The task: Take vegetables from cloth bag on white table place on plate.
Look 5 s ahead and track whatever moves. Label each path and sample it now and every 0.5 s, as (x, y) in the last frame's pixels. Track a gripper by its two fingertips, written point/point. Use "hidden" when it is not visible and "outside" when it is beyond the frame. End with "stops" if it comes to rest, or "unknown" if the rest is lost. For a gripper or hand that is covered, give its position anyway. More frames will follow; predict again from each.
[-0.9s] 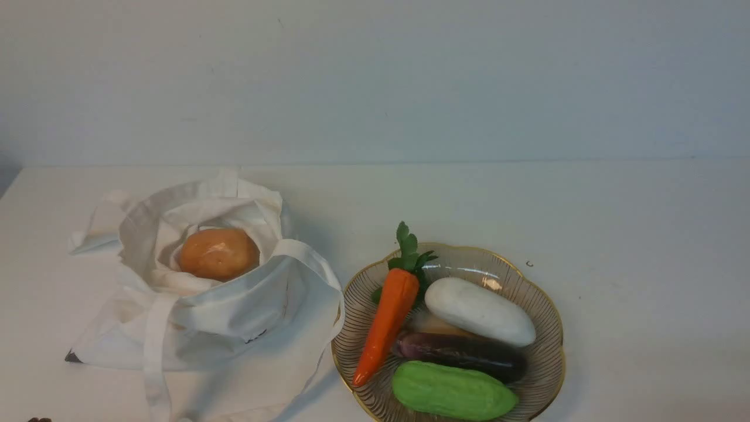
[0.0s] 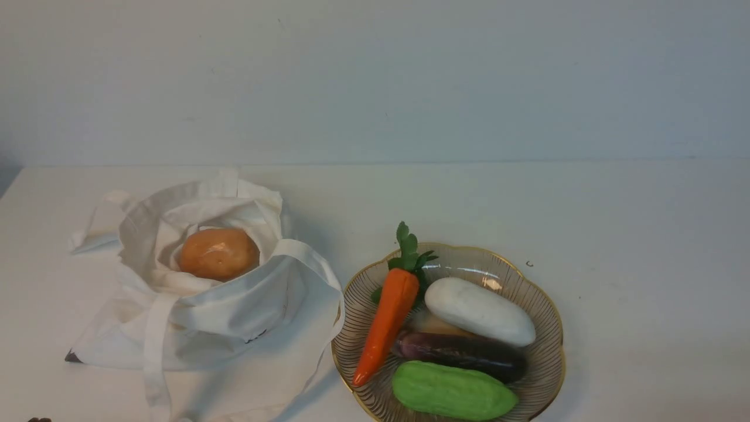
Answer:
brown potato: (218, 254) (218, 254) (218, 254) (218, 254) (218, 254) (210, 239) (199, 221) (188, 202) (275, 238) (387, 287) (439, 308)
robot's left gripper: outside (47, 395)/(47, 395) outside (102, 217)/(102, 217) (193, 222)/(196, 226) (210, 229)/(238, 264) (211, 228)/(235, 261) (197, 198)/(221, 225) (277, 128)/(311, 152) (415, 269)/(443, 294) (407, 247)/(450, 286)

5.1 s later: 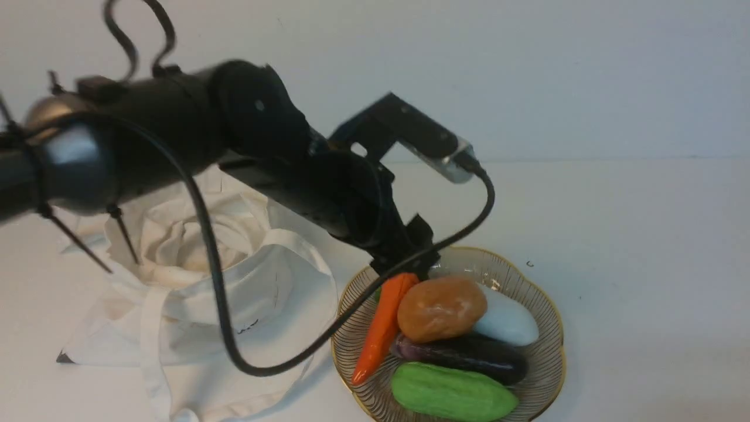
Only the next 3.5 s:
robot's left gripper: (388, 220)/(428, 258) (225, 116)/(225, 116) (82, 287)/(82, 287) (52, 309)/(52, 310) (44, 410)/(45, 410) outside stops

